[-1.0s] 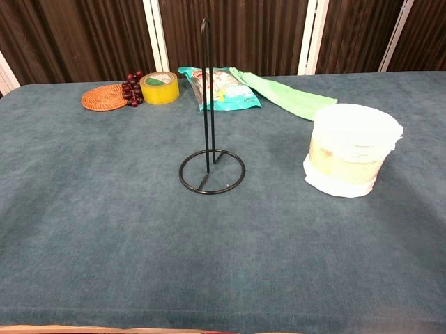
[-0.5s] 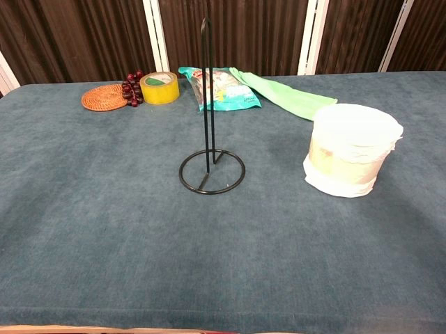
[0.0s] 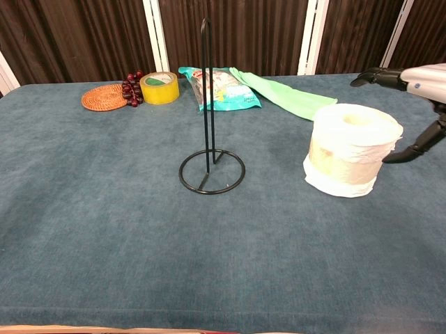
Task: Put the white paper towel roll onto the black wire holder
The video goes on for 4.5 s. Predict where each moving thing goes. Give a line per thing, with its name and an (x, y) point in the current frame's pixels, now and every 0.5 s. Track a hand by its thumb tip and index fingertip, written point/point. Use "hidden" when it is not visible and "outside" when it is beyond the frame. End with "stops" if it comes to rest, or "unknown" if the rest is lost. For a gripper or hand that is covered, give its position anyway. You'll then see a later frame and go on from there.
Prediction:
white paper towel roll: (351, 150) (347, 150) (345, 148) (347, 54) (307, 0) (240, 0) (220, 1) (219, 32) (214, 113) (214, 146)
right robot hand: (383, 160)/(351, 84) (362, 165)/(334, 100) (352, 160)/(337, 104) (359, 72)/(352, 0) outside outside outside (221, 32)/(213, 0) (252, 35)/(242, 0) outside

